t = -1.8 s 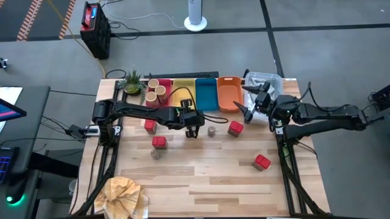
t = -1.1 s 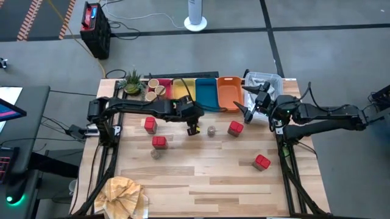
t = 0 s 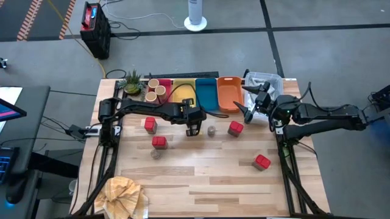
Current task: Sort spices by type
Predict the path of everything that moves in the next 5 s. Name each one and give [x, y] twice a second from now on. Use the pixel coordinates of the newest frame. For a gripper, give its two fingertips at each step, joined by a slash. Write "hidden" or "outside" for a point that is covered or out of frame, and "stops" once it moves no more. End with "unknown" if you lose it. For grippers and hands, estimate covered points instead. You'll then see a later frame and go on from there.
robot's left gripper: [196, 116]/[196, 117] [194, 107]/[194, 107] [187, 89]/[187, 89] [187, 94]/[187, 94] [185, 91]/[187, 96] [190, 104]/[190, 112] [180, 129]/[180, 137] [175, 129]/[176, 138] [185, 127]/[185, 136] [187, 125]/[189, 135] [179, 122]/[181, 131]
robot's right gripper: [233, 101]/[242, 86] [233, 101]/[242, 86] [233, 101]/[242, 86] [233, 101]/[242, 86] [233, 101]/[242, 86] [233, 102]/[242, 87] [233, 102]/[242, 87] [233, 105]/[241, 89] [228, 118]/[234, 102] [229, 128]/[233, 114] [232, 133]/[236, 119]

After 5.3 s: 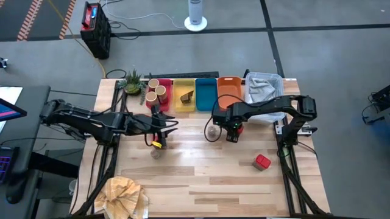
spice container with red lid: [235, 128] hidden hidden hidden hidden [227, 87] stops
robot's left gripper: [176, 118]/[178, 128] [177, 112]/[180, 121] [177, 113]/[180, 122] [177, 113]/[180, 122] [176, 113]/[179, 122] [176, 113]/[179, 122] [175, 111]/[178, 120] [176, 110]/[179, 120] [177, 108]/[180, 117] [176, 104]/[179, 114] [176, 105]/[179, 114]
robot's right gripper: [233, 133]/[236, 123] [226, 123]/[227, 114] [226, 92]/[226, 83] [227, 90]/[226, 82] [228, 92]/[228, 83] [227, 90]/[228, 79] [221, 114]/[222, 102] [240, 145]/[241, 131] [254, 159]/[260, 144] [258, 165]/[265, 151] [259, 168]/[265, 155]

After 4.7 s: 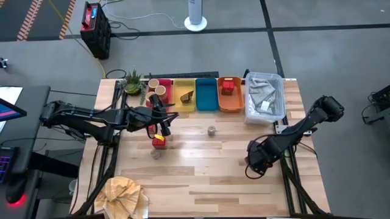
robot's right gripper: [260, 165]/[267, 151] [260, 167]/[265, 157] [244, 158]/[245, 149] [232, 122]/[232, 112] [230, 96]/[231, 87] [229, 102]/[229, 94] [229, 101]/[230, 91] [221, 104]/[222, 91] [212, 139]/[209, 127] stops

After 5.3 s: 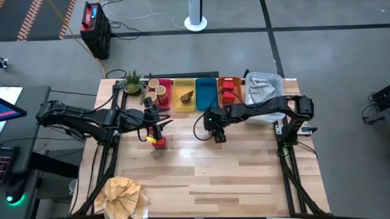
robot's left gripper: [170, 110]/[173, 119] [170, 110]/[173, 120] [170, 110]/[173, 120] [170, 110]/[173, 120] [170, 110]/[173, 120] [171, 109]/[173, 119] [169, 110]/[172, 120] [170, 110]/[173, 119] [180, 124]/[182, 133] [192, 125]/[195, 134] [193, 120]/[197, 134]
robot's right gripper: [211, 134]/[210, 125] [210, 132]/[209, 127] [212, 133]/[211, 127] [210, 126]/[209, 120] [218, 128]/[215, 116] [219, 125]/[214, 115] [218, 127]/[212, 118] [217, 127]/[215, 121] [207, 127]/[206, 120] [203, 133]/[202, 125] [200, 134]/[199, 126]

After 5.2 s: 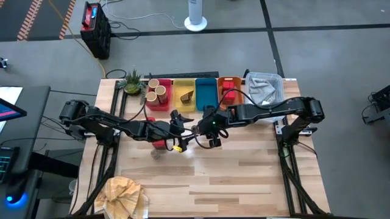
small glass spice jar: [196, 130] [195, 129] [195, 129] [194, 126] [192, 123] [191, 121] [191, 122] [191, 121] [190, 119] [191, 116] [194, 127]
robot's left gripper: [195, 121]/[198, 135] [196, 124]/[199, 134] [197, 125]/[198, 133] [193, 116]/[194, 123] [191, 117]/[191, 124] [191, 117]/[190, 124] [191, 118]/[189, 125] [191, 118]/[190, 126] [192, 117]/[191, 126] [190, 112]/[191, 125] [187, 115]/[190, 126]
robot's right gripper: [200, 134]/[199, 126] [200, 136]/[198, 127] [200, 135]/[198, 124] [208, 125]/[207, 113] [196, 128]/[196, 117] [194, 127]/[195, 116] [193, 125]/[194, 115] [193, 125]/[194, 117] [193, 124]/[194, 116] [195, 116]/[196, 110] [204, 123]/[205, 119]

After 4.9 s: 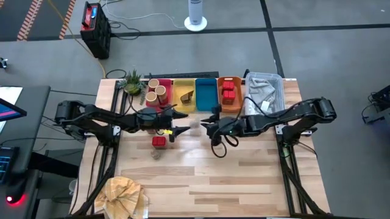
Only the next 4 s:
small glass spice jar: [195, 123] [190, 142] hidden hidden hidden hidden hidden hidden hidden
robot's left gripper: [188, 116]/[190, 127] [185, 124]/[188, 134] [182, 140]/[181, 153] [181, 144]/[175, 155] [184, 139]/[180, 152] [182, 134]/[178, 145] [187, 142]/[179, 152] [185, 142]/[177, 151] [183, 143]/[178, 148]
robot's right gripper: [201, 123]/[201, 119] [205, 137]/[205, 131] [202, 147]/[202, 134] [203, 147]/[202, 134] [203, 148]/[202, 135] [200, 156]/[201, 143] [200, 155]/[201, 142] [201, 159]/[202, 147] [201, 159]/[202, 146]

